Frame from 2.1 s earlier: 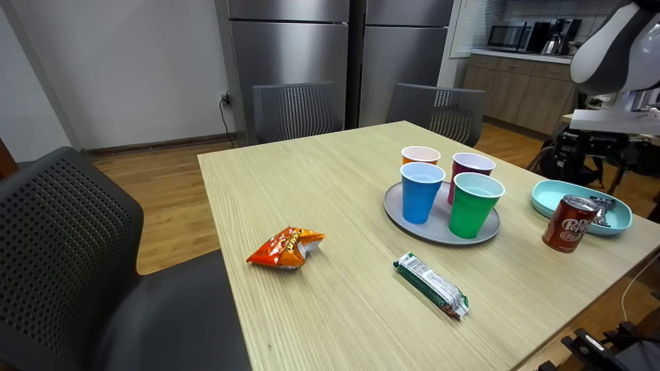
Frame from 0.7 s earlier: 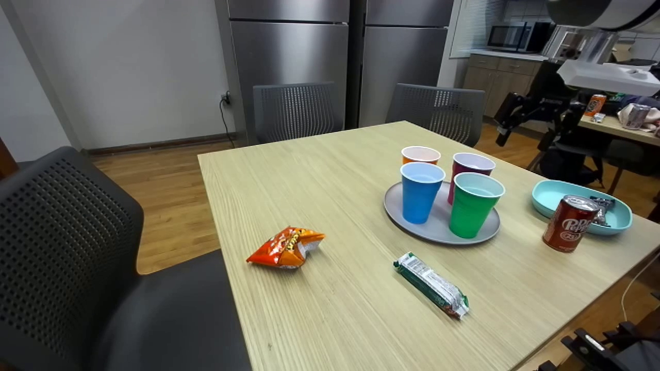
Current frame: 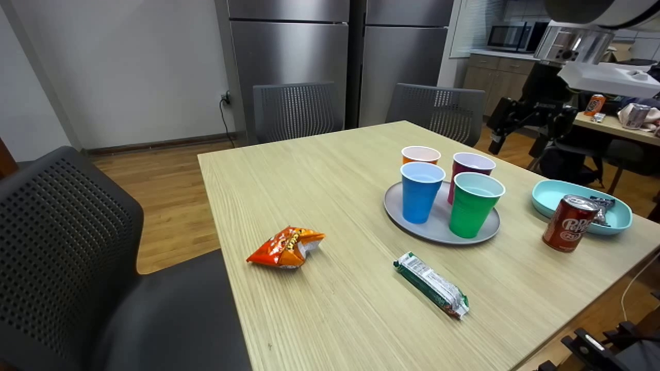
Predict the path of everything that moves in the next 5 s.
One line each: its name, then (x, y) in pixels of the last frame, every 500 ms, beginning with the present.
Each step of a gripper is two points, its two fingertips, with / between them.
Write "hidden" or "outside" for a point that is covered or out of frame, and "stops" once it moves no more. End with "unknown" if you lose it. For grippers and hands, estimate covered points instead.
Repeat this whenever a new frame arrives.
gripper: (531, 156)/(495, 154) (531, 156)/(495, 154) (531, 156)/(495, 154) (515, 141)/(481, 141) (487, 157)/(456, 160) (462, 193)/(436, 204) (447, 228)/(424, 247) (447, 247)/(428, 272) (446, 258)/(427, 284) (443, 261)/(420, 286) (442, 266)/(419, 290)

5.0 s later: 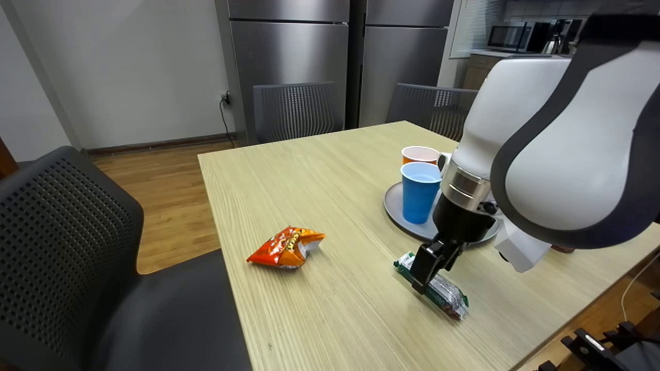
green and silver wrapped snack bar: (431, 285) (433, 284) (431, 263) (428, 232) (427, 178) (461, 113) (495, 88) (518, 100) (541, 109) (548, 123) (548, 146)
gripper: (442, 266)/(419, 290) (434, 276)/(425, 286) (434, 266)/(425, 275) (429, 228)/(419, 236) (427, 178)/(415, 181) (466, 111)/(453, 110) (500, 90)/(487, 87) (523, 104)/(508, 100) (550, 113)/(534, 108) (556, 128)/(541, 123) (554, 151)/(539, 147)

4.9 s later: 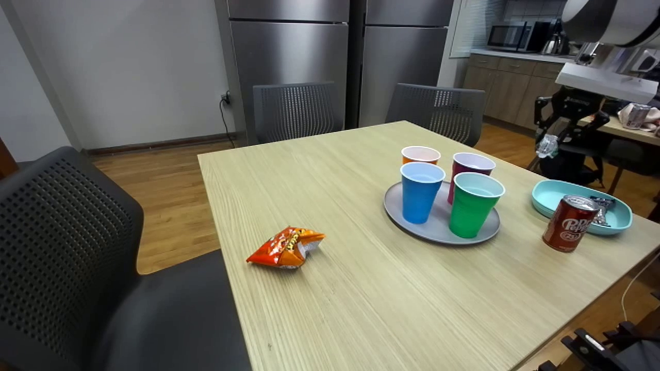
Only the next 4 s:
green and silver wrapped snack bar: (548, 144) (553, 160) (558, 177) (562, 192) (561, 199) stops
gripper: (554, 148)/(539, 144) (558, 164)/(543, 159) (569, 183)/(554, 179) (571, 194)/(555, 190) (581, 183)/(544, 172) (593, 149)/(548, 139) (568, 132)/(524, 126) (535, 134)/(497, 134) (520, 152)/(487, 157)

